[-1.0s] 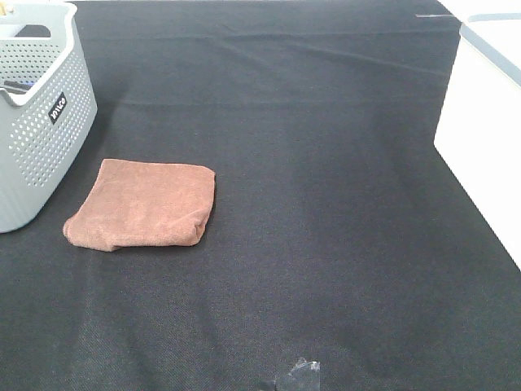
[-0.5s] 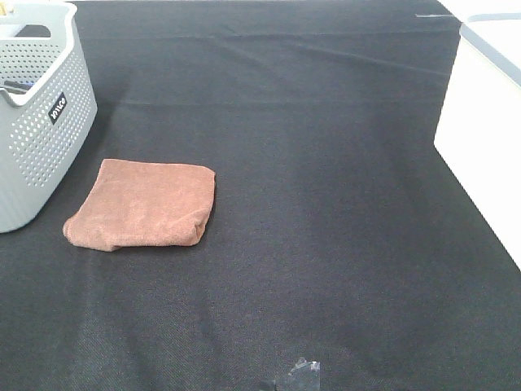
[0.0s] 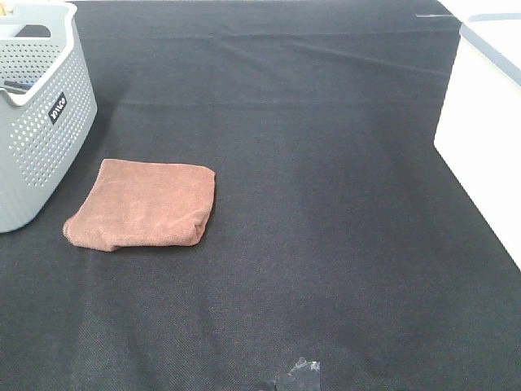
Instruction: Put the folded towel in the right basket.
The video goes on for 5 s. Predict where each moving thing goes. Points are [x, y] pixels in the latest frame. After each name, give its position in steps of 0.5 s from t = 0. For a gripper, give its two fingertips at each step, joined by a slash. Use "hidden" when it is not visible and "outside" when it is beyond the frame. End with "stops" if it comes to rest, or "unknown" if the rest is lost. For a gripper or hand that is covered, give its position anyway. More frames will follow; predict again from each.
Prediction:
black robot gripper: outside outside outside outside outside outside outside [326, 109]/[395, 137] [272, 133]/[332, 162] [215, 158]/[266, 189] [157, 186]/[193, 214]

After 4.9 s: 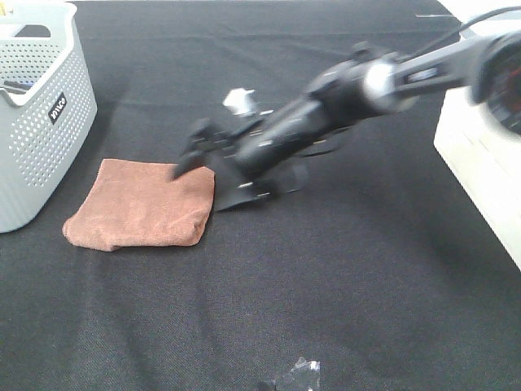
folded brown towel: [144, 204] [108, 213] [205, 123] [335, 9] hidden hidden hidden hidden hidden hidden hidden
black robot gripper: [173, 177]/[217, 209] [116, 213]/[130, 228] outside outside outside outside outside outside outside outside outside

